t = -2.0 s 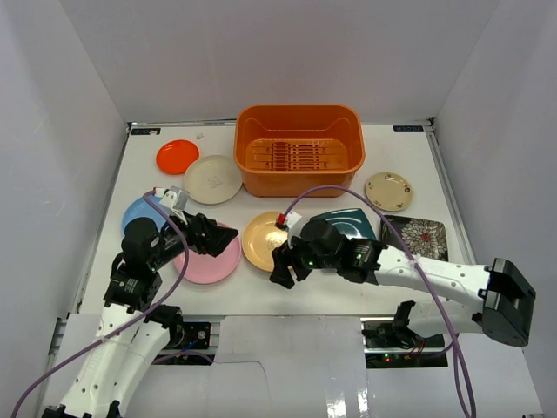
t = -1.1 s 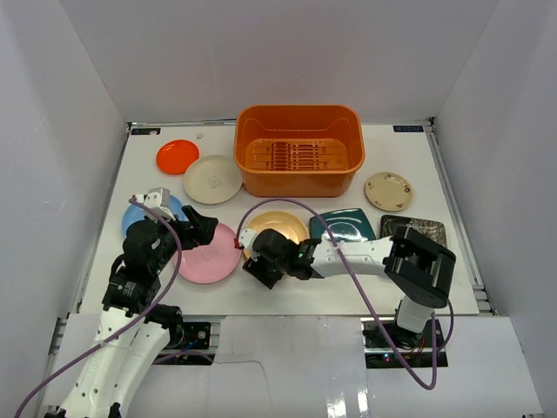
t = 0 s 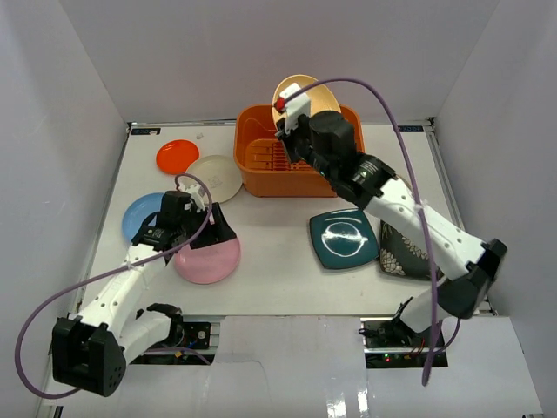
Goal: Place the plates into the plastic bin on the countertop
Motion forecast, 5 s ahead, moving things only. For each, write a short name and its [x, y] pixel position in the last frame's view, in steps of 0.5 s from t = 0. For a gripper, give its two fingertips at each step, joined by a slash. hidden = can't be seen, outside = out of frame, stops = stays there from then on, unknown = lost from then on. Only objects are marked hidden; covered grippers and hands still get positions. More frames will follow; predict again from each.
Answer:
yellow round plate: [306, 106] [297, 138] [292, 157] [293, 162] [293, 162] [293, 162] [293, 162] hidden hidden hidden hidden
pink round plate: [207, 253] [207, 253] [205, 253] [213, 246] [237, 157] [282, 123] [297, 138] [303, 157] [298, 159] stops
robot's left gripper: [216, 240]/[235, 235] [229, 259]/[248, 258] [230, 264]/[239, 264] [241, 243]/[241, 243] [270, 132]/[270, 132] [313, 136]/[313, 136] [315, 146]/[323, 148] [307, 133]/[330, 140] [172, 172]/[197, 163] [150, 225]/[171, 209] [139, 231]/[159, 216]
robot's right gripper: [277, 134]/[277, 134] [271, 155]/[271, 155] [267, 160]/[278, 151] [279, 160]/[305, 144] [335, 211]/[335, 211] [331, 234]/[332, 234] [328, 236]/[329, 236] [323, 222]/[326, 220] [247, 239]/[254, 229] [198, 220]/[207, 201] [205, 214]/[211, 201]

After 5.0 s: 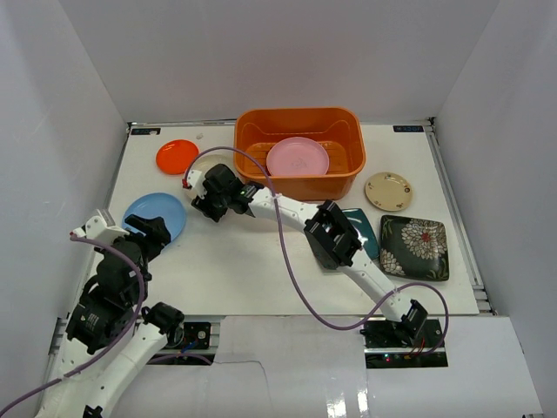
cream round plate: [212, 179] [202, 191] [224, 181] [259, 169] [294, 157] [298, 158] [298, 159] [298, 159] [298, 159] [298, 159] hidden
blue round plate: [153, 220] [153, 220] [153, 220] [153, 220] [153, 220] [152, 226] [155, 226] [207, 124] [289, 107] [304, 129] [299, 156]
robot's left gripper: [140, 231]/[160, 217] [141, 234]/[161, 220] [144, 229]/[164, 215] [186, 227]/[208, 218] [174, 224]/[195, 213] [171, 226]/[190, 220] [181, 216]/[181, 216] [236, 109]/[236, 109] [321, 118]/[321, 118] [331, 145]/[331, 145] [316, 147]/[333, 158]
robot's right gripper: [205, 214]/[211, 203] [190, 211]/[190, 211] [183, 134]/[183, 134] [284, 139]/[284, 139] [274, 160]/[275, 159] [264, 158]/[280, 147] [270, 179]/[286, 168] [327, 186]/[327, 186] [341, 211]/[341, 211] [343, 219]/[343, 219] [345, 220]/[345, 220]

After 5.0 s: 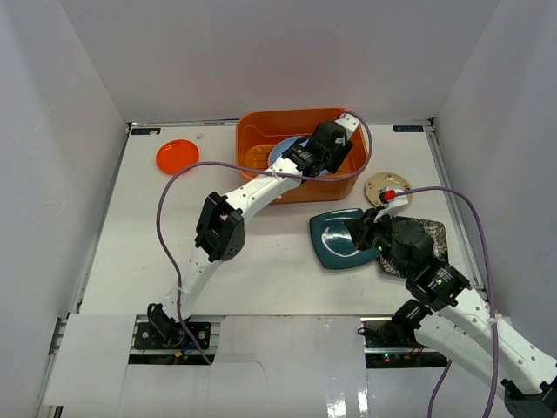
teal square plate: [344, 239] [344, 239] [344, 239] [344, 239] [344, 239] [333, 243] [300, 254] [295, 247] [290, 208] [293, 148] [300, 141]
robot's left gripper: [316, 147]/[333, 158] [293, 127]/[315, 132] [272, 259]/[289, 257] [301, 257]/[315, 251] [317, 248]/[324, 244] [306, 251]/[306, 251] [270, 259]/[271, 259] [267, 256]/[267, 256] [250, 229]/[265, 229] [226, 228]/[250, 229] [229, 238]/[255, 240]
robot's right gripper: [345, 220]/[345, 220] [347, 219]/[347, 219] [347, 225]/[350, 224] [342, 236]/[347, 235] [337, 239]/[341, 238] [332, 241]/[341, 238] [318, 250]/[338, 243] [313, 247]/[318, 245] [306, 213]/[307, 212] [319, 123]/[320, 124] [317, 137]/[318, 138]

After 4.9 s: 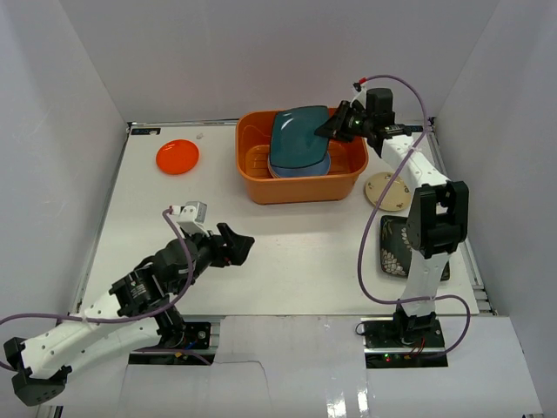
teal square plate: [299, 137] [302, 157] [308, 160] stops
black floral square plate: [414, 248] [414, 248] [414, 248] [414, 248] [414, 248] [414, 248] [389, 260] [305, 257] [296, 253] [298, 251] [294, 175]
robot's left gripper: [228, 237]/[253, 238] [238, 243]/[263, 244] [259, 253]/[283, 255] [278, 256]/[302, 258] [333, 260]/[352, 262] [382, 250]/[398, 251] [366, 253]/[366, 253] [271, 261]/[271, 261] [266, 258]/[266, 258] [268, 255]/[268, 255] [230, 216]/[252, 214]
robot's right gripper: [317, 131]/[318, 132] [313, 150]/[320, 154] [313, 148]/[335, 153] [307, 137]/[329, 136] [360, 147]/[360, 147] [358, 196]/[363, 194] [354, 203]/[365, 200] [331, 249]/[348, 247] [323, 258]/[328, 258] [319, 253]/[320, 253] [313, 184]/[314, 184]

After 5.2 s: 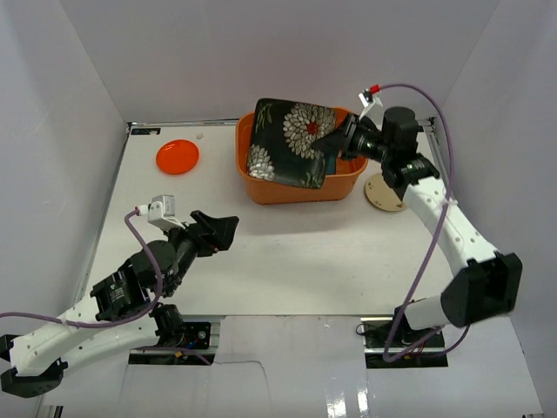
black floral square plate: [292, 143] [298, 139] [299, 150] [299, 157] stops
small beige patterned plate: [388, 192] [388, 192] [388, 192] [388, 192] [388, 192] [388, 192] [405, 150] [335, 112] [305, 148] [295, 159] [293, 160]
robot's left gripper: [214, 221]/[238, 217] [211, 231]/[240, 228] [227, 223]/[256, 221] [242, 216]/[271, 216] [234, 224]/[261, 223] [230, 236]/[257, 235] [238, 224]/[267, 224] [230, 165]/[260, 159] [170, 176]/[184, 157] [169, 186]/[177, 168] [170, 168]/[170, 168]
robot's right gripper: [313, 143]/[314, 143] [314, 137]/[315, 137] [308, 145]/[321, 152] [327, 121]/[349, 126] [410, 189]/[422, 200] [407, 202]/[411, 206] [423, 174]/[423, 174] [357, 115]/[357, 115] [313, 143]/[315, 143] [314, 144]/[329, 145] [311, 169]/[325, 169]

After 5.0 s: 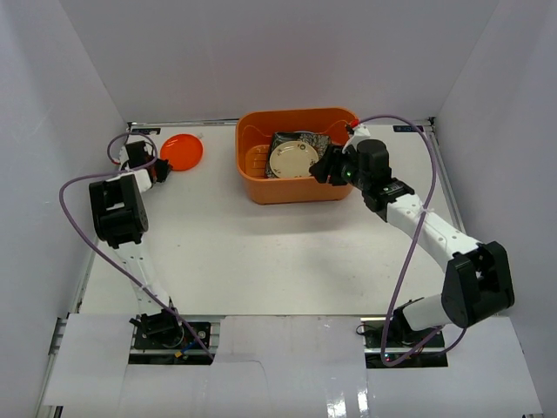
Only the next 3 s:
small orange-red plate: [181, 152] [193, 116] [296, 120] [309, 147] [301, 150] [289, 161] [289, 161]
robot's left gripper: [170, 168]/[170, 168] [180, 135]/[180, 135] [275, 133]/[275, 133] [286, 150]/[286, 150] [277, 147]/[285, 143] [272, 139]/[295, 130] [228, 141]/[252, 147]
robot's right gripper: [311, 168]/[324, 167] [327, 161]/[345, 160] [359, 181]/[359, 181] [359, 193]/[362, 193] [357, 192]/[369, 193] [357, 185]/[383, 187] [409, 176]/[441, 181]

